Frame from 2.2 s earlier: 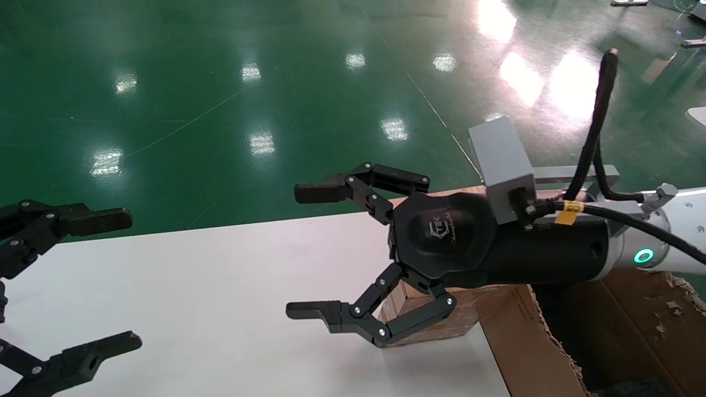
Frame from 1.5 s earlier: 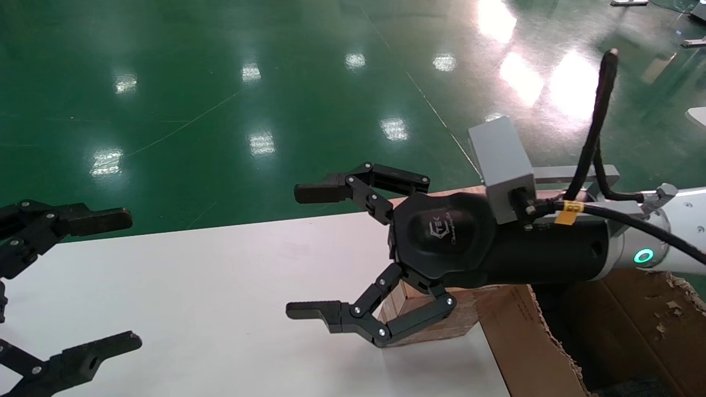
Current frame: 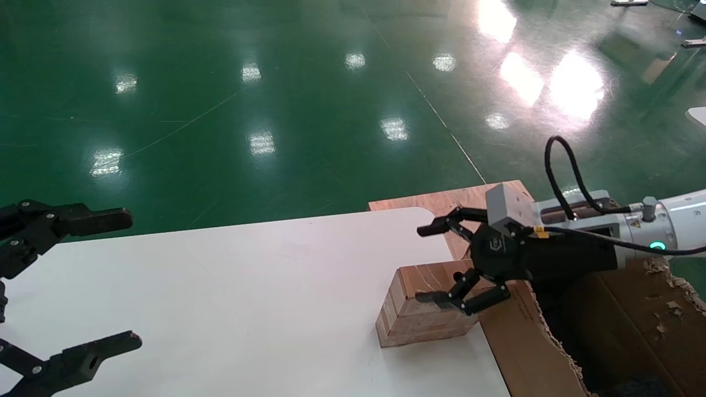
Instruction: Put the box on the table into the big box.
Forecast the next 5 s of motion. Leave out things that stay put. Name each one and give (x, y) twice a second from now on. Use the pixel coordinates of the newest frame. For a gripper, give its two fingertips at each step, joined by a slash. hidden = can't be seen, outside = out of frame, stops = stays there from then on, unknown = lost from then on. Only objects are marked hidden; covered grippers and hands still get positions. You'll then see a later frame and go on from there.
small taped cardboard box: (435, 303) (435, 303) (435, 303) (435, 303) (435, 303) (435, 304) (437, 305) (439, 290) (439, 206) (551, 207) (657, 239)
robot's left gripper: (61, 336)/(59, 228) (61, 336)/(59, 228) (61, 336)/(59, 228) (61, 336)/(59, 228) (61, 336)/(59, 228) (61, 336)/(59, 228) (66, 330)/(63, 230) (79, 309)/(76, 242) (87, 285)/(86, 260) (88, 275)/(88, 269) (88, 274)/(88, 269)
robot's right gripper: (416, 294)/(416, 242) (427, 315)/(424, 262) (433, 318)/(429, 265) (442, 317)/(438, 266) (447, 318)/(442, 267) (446, 317)/(442, 267) (442, 312)/(439, 273) (429, 300)/(428, 278) (438, 208)/(442, 188) (604, 162)/(618, 144) (690, 210)/outside

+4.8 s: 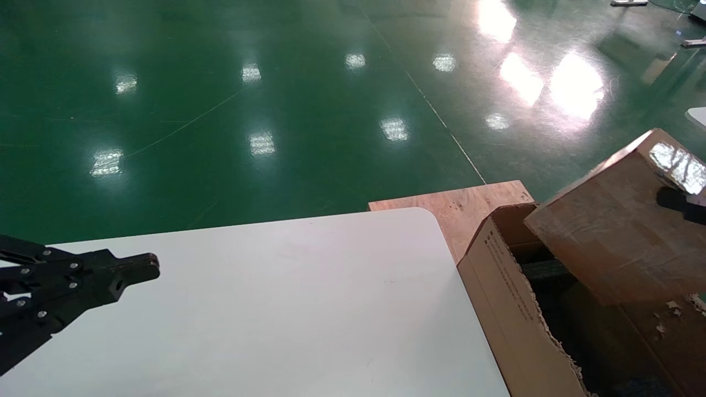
small taped cardboard box: (635, 219) (670, 261) (670, 280) (664, 283) (666, 290) (669, 297) (659, 292) (652, 288) (656, 293) (654, 291) (644, 295)
robot's right gripper: (663, 192)/(681, 178) outside (701, 250)/outside outside outside (705, 273)/outside (685, 264)/(703, 261) (675, 264)/(692, 261) (685, 265)/(703, 262) (673, 272)/(691, 269) (663, 283)/(680, 281)

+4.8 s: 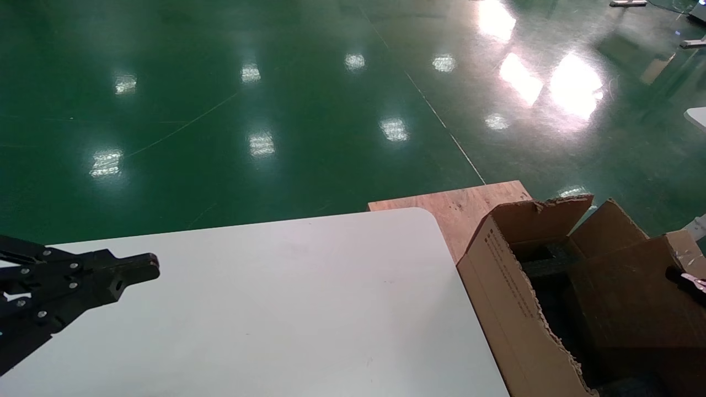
small taped cardboard box: (648, 294) (638, 297) (639, 281) (646, 293) (654, 305) (659, 313) (653, 312) (645, 314) (641, 320) (642, 324) (618, 335)
robot's left gripper: (88, 274)/(88, 269) (88, 274)/(88, 269) (88, 274)/(88, 269) (88, 274)/(88, 269) (88, 274)/(88, 269) (88, 274)/(88, 269) (88, 274)/(88, 269) (88, 274)/(88, 269) (88, 274)/(88, 269) (88, 276)/(88, 268) (86, 289)/(84, 256)
robot's right gripper: (668, 280)/(685, 277) (658, 278)/(674, 275) (665, 259)/(680, 255) (690, 272)/outside (696, 286)/outside (687, 284)/(704, 280) (673, 282)/(689, 279) (663, 288)/(679, 285) (656, 294)/(672, 291) (657, 300)/(672, 297) (655, 302)/(678, 297)

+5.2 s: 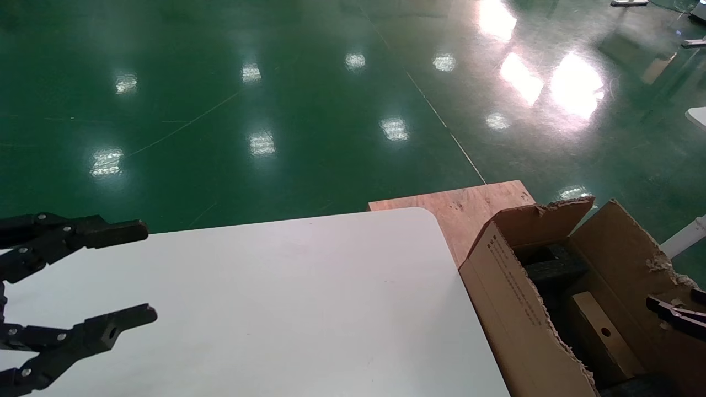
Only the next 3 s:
robot's left gripper: (83, 299)/(80, 248) (69, 325)/(66, 233) (61, 335)/(59, 227) stops
robot's right gripper: (652, 301)/(679, 295) (579, 266)/(610, 248) (493, 242)/(520, 210) (485, 233)/(512, 198) (439, 221)/(457, 173) (363, 241)/(372, 178) (304, 275)/(308, 196)

